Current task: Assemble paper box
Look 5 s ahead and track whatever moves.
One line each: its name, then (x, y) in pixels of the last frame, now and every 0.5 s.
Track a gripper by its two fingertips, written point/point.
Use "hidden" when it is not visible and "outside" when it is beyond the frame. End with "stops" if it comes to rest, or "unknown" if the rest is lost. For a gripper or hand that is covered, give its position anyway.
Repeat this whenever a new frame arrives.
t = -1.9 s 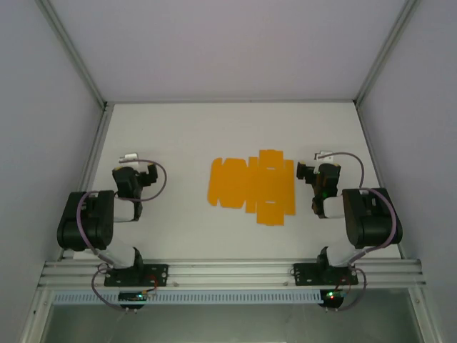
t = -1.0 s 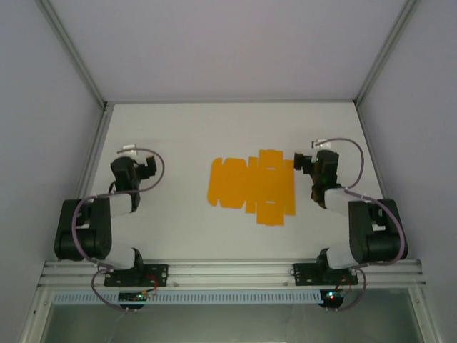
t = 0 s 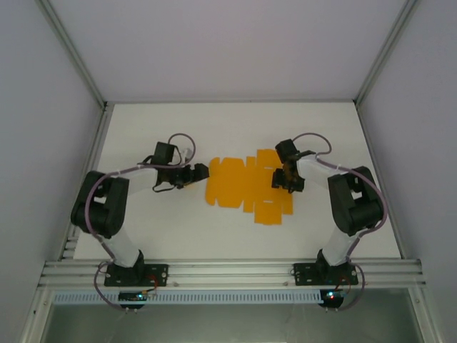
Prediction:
orange paper box: (251, 185) (252, 183) (252, 181) (253, 180) (246, 171) (245, 162) (245, 154) (242, 156) (236, 175) (232, 193) (230, 200)
robot's left gripper: (195, 178)/(210, 173) (209, 175)/(220, 169) (214, 160)/(219, 155) (225, 168)/(229, 166) (215, 165)/(215, 165) (208, 149)/(208, 149) (206, 148)/(206, 148) (201, 158)/(204, 156) (174, 184)/(192, 175) (180, 168)/(198, 160) (203, 147)/(218, 140)
robot's right gripper: (278, 183)/(292, 185) (278, 183)/(292, 184) (278, 182)/(293, 184) (278, 182)/(292, 183) (271, 172)/(290, 174) (282, 149)/(293, 151) (284, 152)/(286, 152) (278, 156)/(278, 156) (269, 179)/(269, 179) (255, 169)/(255, 168) (244, 165)/(244, 165)

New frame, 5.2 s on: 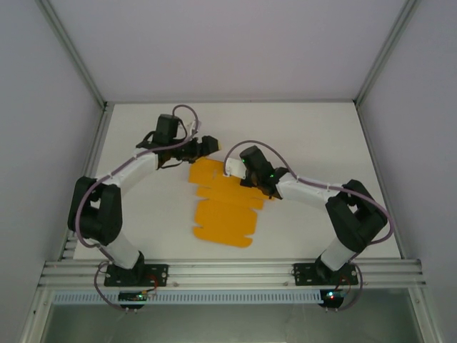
orange paper box: (228, 200) (228, 198) (227, 196) (235, 189) (237, 188) (238, 185) (233, 184) (231, 184) (232, 186) (233, 188) (235, 189)
robot's left gripper: (210, 151)/(222, 146) (219, 156)/(227, 151) (224, 156)/(229, 151) (180, 155)/(198, 150) (181, 178)/(200, 175) (195, 172)/(211, 172) (210, 174)/(218, 174) (217, 171)/(218, 171) (214, 170)/(214, 170) (208, 180)/(212, 177) (183, 156)/(202, 156)
robot's right gripper: (244, 164)/(244, 163) (242, 158)/(242, 158) (243, 161)/(243, 160) (255, 155)/(255, 155) (256, 154)/(257, 153) (259, 152)/(259, 152) (253, 153)/(253, 153) (254, 153)/(254, 153) (247, 157)/(247, 157) (239, 161)/(239, 161) (245, 157)/(245, 157)

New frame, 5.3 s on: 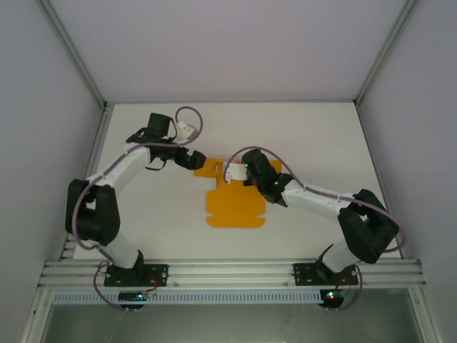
orange paper box: (236, 190) (238, 190) (239, 190) (240, 190) (240, 187) (237, 184) (234, 183) (233, 182) (234, 182) (233, 182) (232, 178)
robot's left gripper: (187, 148)/(205, 158) (199, 156)/(205, 162) (202, 160)/(204, 163) (204, 161)/(206, 163) (211, 162)/(211, 162) (209, 156)/(209, 156) (201, 160)/(201, 160) (205, 161)/(205, 161) (205, 161)/(205, 161) (206, 161)/(206, 161) (200, 153)/(200, 153)
robot's right gripper: (245, 158)/(245, 157) (244, 157)/(244, 157) (245, 156)/(245, 156) (246, 156)/(246, 156) (247, 156)/(247, 155) (245, 154)/(245, 154) (260, 157)/(262, 152) (258, 157)/(259, 153) (250, 154)/(252, 149) (245, 151)/(245, 151) (242, 149)/(242, 149)

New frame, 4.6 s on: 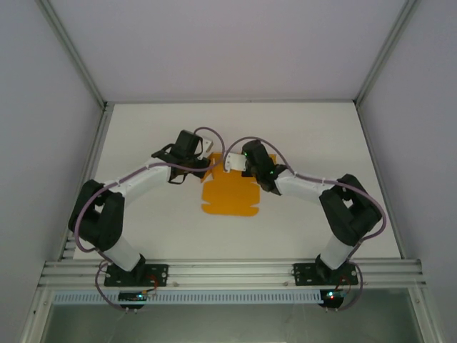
orange paper box: (233, 182) (231, 177) (233, 174) (232, 171) stops
robot's left gripper: (205, 161)/(205, 161) (201, 153)/(201, 153) (192, 158)/(204, 158) (155, 137)/(178, 131) (182, 149)/(199, 148) (202, 161)/(214, 165) (207, 153)/(215, 157) (212, 153)/(220, 158) (218, 151)/(222, 153) (219, 149)/(220, 150) (221, 146)/(224, 147)

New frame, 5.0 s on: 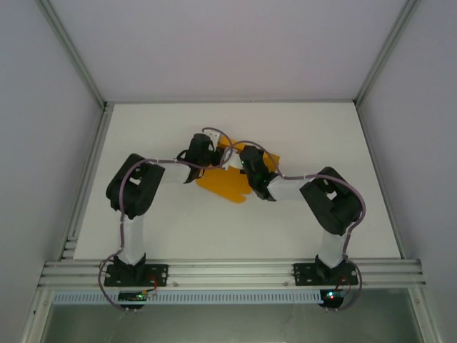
orange paper box: (233, 169) (234, 167) (231, 168) (230, 166) (228, 163) (227, 164) (225, 169) (221, 174) (220, 174) (225, 172) (220, 170)
robot's left gripper: (221, 146)/(224, 146) (224, 144)/(226, 145) (218, 148)/(219, 149) (220, 149)/(221, 149) (220, 146)/(220, 146) (217, 149)/(218, 149) (212, 158)/(216, 158) (208, 157)/(216, 157) (215, 154)/(217, 154) (217, 153)/(218, 153) (202, 153)/(203, 153)
robot's right gripper: (248, 147)/(248, 147) (248, 146)/(248, 146) (249, 146)/(268, 127) (251, 154)/(262, 146) (252, 151)/(253, 151) (251, 153)/(252, 153) (246, 165)/(246, 164) (243, 167)/(243, 167) (244, 166)/(244, 166) (251, 162)/(252, 162) (257, 160)/(280, 149)

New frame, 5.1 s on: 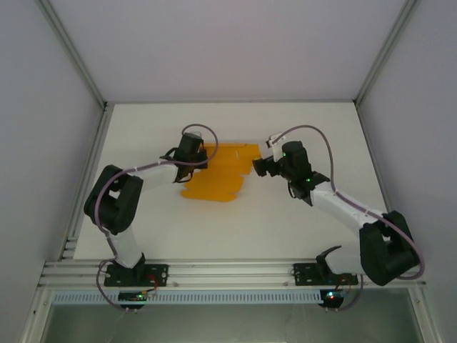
orange paper box: (218, 170) (218, 173) (218, 172) (218, 170) (219, 167) (220, 164) (222, 166) (224, 170) (225, 170) (228, 171) (229, 171)
robot's left gripper: (201, 153)/(202, 153) (201, 155)/(202, 155) (200, 158)/(201, 158) (200, 159)/(201, 158) (205, 155)/(206, 155) (201, 150)/(202, 150) (202, 148)/(203, 148) (209, 152)/(210, 153) (208, 153)/(209, 153) (215, 155)/(216, 155) (216, 155)/(217, 155)
robot's right gripper: (258, 156)/(282, 145) (252, 134)/(276, 127) (239, 146)/(261, 136) (235, 137)/(260, 136) (242, 136)/(267, 139) (264, 158)/(288, 159) (255, 163)/(279, 163) (245, 161)/(268, 159) (248, 158)/(272, 155) (262, 155)/(281, 150) (265, 160)/(271, 158)

